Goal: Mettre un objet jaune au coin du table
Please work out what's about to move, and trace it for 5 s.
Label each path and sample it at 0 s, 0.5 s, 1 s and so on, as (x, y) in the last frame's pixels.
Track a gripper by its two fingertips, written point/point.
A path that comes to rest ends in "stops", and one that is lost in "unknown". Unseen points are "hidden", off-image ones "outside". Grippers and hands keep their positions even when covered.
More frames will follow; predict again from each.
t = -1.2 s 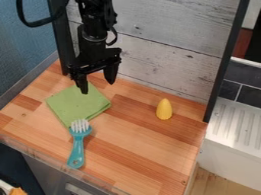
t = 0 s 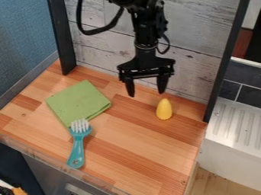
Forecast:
yellow toy corn: (164, 110) (164, 110) (164, 110) (167, 110) (168, 112) (173, 121) (170, 155) (161, 175) (156, 179) stops
black robot gripper: (132, 96)/(161, 93) (146, 102)/(175, 101) (154, 107)/(179, 108) (159, 110)/(177, 111) (161, 112)/(178, 112) (164, 121)/(184, 122) (159, 155)/(181, 157) (151, 175)/(172, 178) (145, 179)/(168, 183) (144, 178)/(173, 184) (144, 173)/(180, 180)

